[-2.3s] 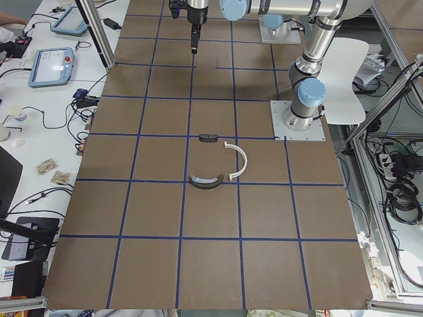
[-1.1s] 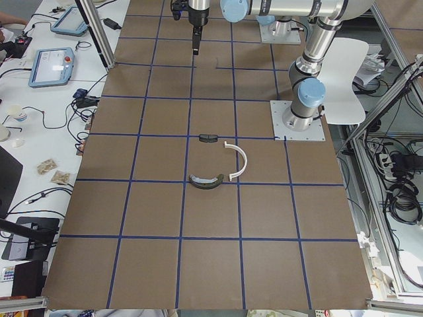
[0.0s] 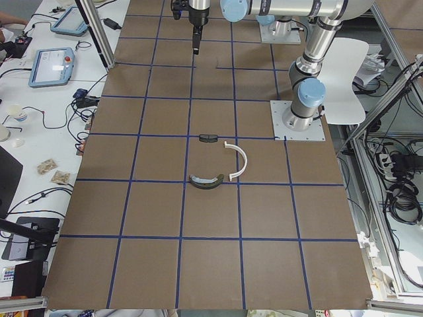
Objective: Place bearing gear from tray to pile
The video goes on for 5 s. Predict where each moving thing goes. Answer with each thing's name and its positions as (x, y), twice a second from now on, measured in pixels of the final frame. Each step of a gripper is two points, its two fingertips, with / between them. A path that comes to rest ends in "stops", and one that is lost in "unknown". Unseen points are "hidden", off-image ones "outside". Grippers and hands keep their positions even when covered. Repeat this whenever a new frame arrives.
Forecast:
small black bearing gear: hidden hidden hidden hidden (183, 39) (191, 61) (193, 67) stops
robot's left gripper: (196, 55)/(198, 42) (197, 56)/(199, 43) (196, 56)/(198, 43) (196, 56)/(198, 43) (195, 56)/(197, 43) (195, 57)/(197, 43) (195, 58)/(197, 45) (190, 63)/(191, 50) (184, 66)/(185, 54) (187, 67)/(188, 56) (191, 72)/(191, 62)
robot's right gripper: outside outside outside (182, 5)/(180, 3) (185, 42)/(183, 40) (192, 65)/(191, 63) (193, 65)/(191, 57) (193, 29)/(192, 18) (201, 1)/outside outside outside

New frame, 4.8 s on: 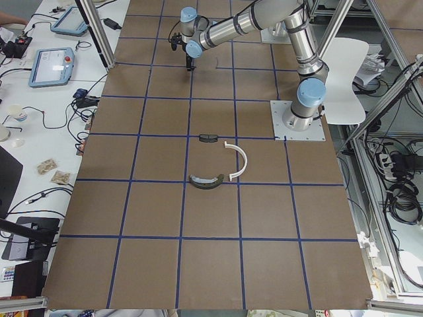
small black bearing gear: (193, 67) (193, 68) (192, 68) (192, 68) (191, 67) (190, 81) (190, 98) (198, 119) (207, 140) (212, 152) (212, 152)
robot's left gripper: (189, 70)/(190, 60) (192, 73)/(192, 64) (193, 72)/(194, 65) (194, 71)/(194, 66) (192, 69)/(193, 65) (187, 77)/(188, 74) (190, 97)/(191, 93) (207, 135)/(207, 130) (215, 151)/(215, 145) (205, 154)/(207, 143) (185, 119)/(188, 105)

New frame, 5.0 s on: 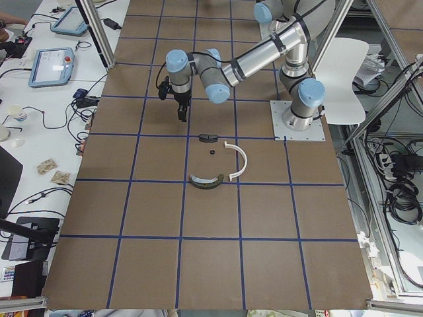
robot's left gripper: (185, 122)/(188, 108) (187, 85)/(187, 71) (193, 74)/(192, 61) (193, 74)/(192, 61) (194, 74)/(192, 62) (194, 75)/(192, 62) (195, 73)/(193, 60) (196, 74)/(194, 61) (194, 73)/(192, 60) (193, 73)/(192, 60) (194, 66)/(192, 53)
robot's right gripper: outside outside outside outside outside outside (188, 28)/(188, 26) (193, 55)/(193, 53) (196, 63)/(197, 61) (190, 58)/(194, 51) (191, 28)/(193, 19)

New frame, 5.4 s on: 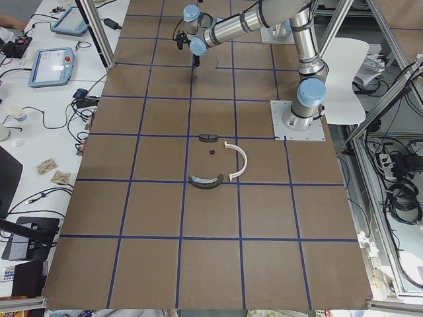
small black bearing gear: (196, 64) (196, 66) (196, 66) (195, 65) (194, 68) (190, 96) (189, 122) (200, 140) (211, 158) stops
robot's left gripper: (198, 65)/(196, 54) (197, 68)/(195, 57) (196, 68)/(195, 61) (196, 66)/(196, 63) (192, 66)/(192, 63) (184, 86)/(185, 83) (193, 136)/(194, 132) (211, 158)/(211, 154) (214, 160)/(214, 155) (212, 159)/(213, 153) (206, 156)/(208, 144)
robot's right gripper: (201, 3)/outside outside stops

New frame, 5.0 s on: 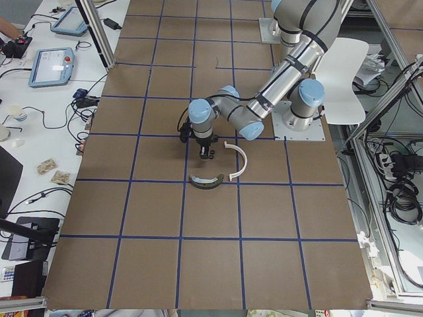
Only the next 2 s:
robot's left gripper: (207, 157)/(209, 145) (188, 119)/(190, 107) (188, 68)/(188, 56) (199, 48)/(199, 34) (202, 49)/(201, 34)

